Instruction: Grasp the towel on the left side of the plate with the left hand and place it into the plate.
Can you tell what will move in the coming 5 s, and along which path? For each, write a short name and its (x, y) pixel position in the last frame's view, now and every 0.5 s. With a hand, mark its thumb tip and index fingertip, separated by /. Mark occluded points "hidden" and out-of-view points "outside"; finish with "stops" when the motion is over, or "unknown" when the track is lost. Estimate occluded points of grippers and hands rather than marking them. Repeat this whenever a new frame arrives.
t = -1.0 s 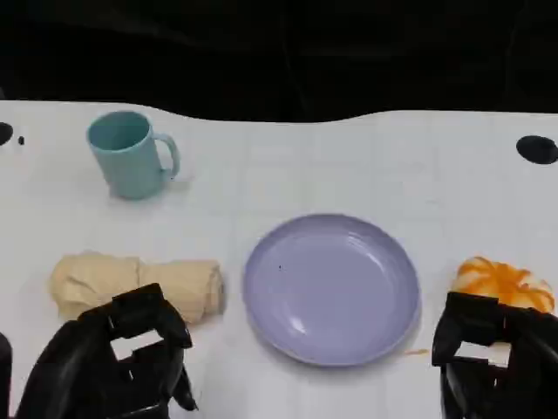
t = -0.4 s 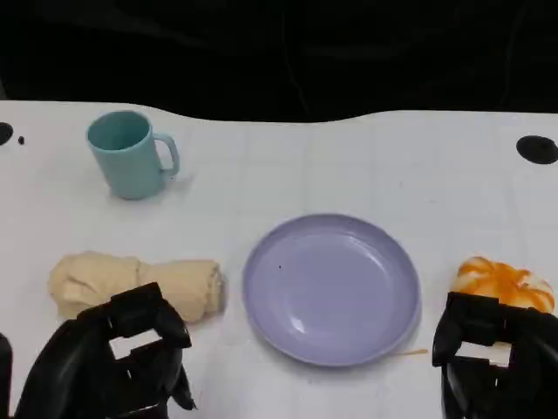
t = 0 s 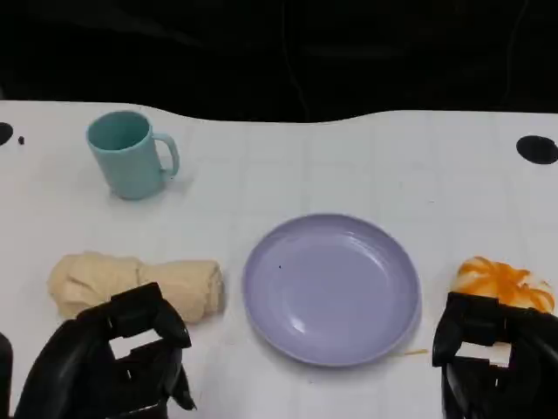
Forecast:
rolled beige towel: (136, 289) (136, 289) (136, 289) (136, 289) (131, 279) (131, 292) (133, 287) (144, 259) (223, 234) (289, 271) (301, 314)
left black robot hand: (192, 408)/(187, 345) (199, 357)/(201, 294) (175, 319)/(178, 219) (153, 333)/(170, 248) (138, 310)/(164, 254) (149, 312)/(163, 271) (149, 309)/(160, 267) (159, 285)/(171, 241) (233, 258)/(251, 214) (297, 293)/(317, 252) (309, 310)/(349, 223)
right black robot hand: (452, 414)/(438, 364) (443, 416)/(427, 370) (439, 417)/(425, 375) (439, 417)/(425, 375) (439, 417)/(424, 378) (439, 417)/(424, 378) (434, 417)/(418, 378) (431, 417)/(415, 376) (429, 417)/(414, 377) stops

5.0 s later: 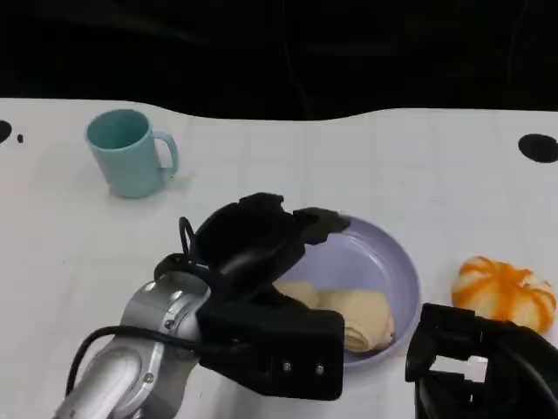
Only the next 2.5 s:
left black robot hand: (309, 310)/(349, 223) (277, 312)/(290, 197) (224, 333)/(227, 251) (185, 375)/(176, 293) (175, 378)/(159, 300) (170, 380)/(148, 310)
right black robot hand: (425, 417)/(411, 379) (425, 417)/(410, 378) (425, 417)/(409, 377) (431, 417)/(416, 373) (439, 416)/(428, 369) (434, 417)/(422, 375)

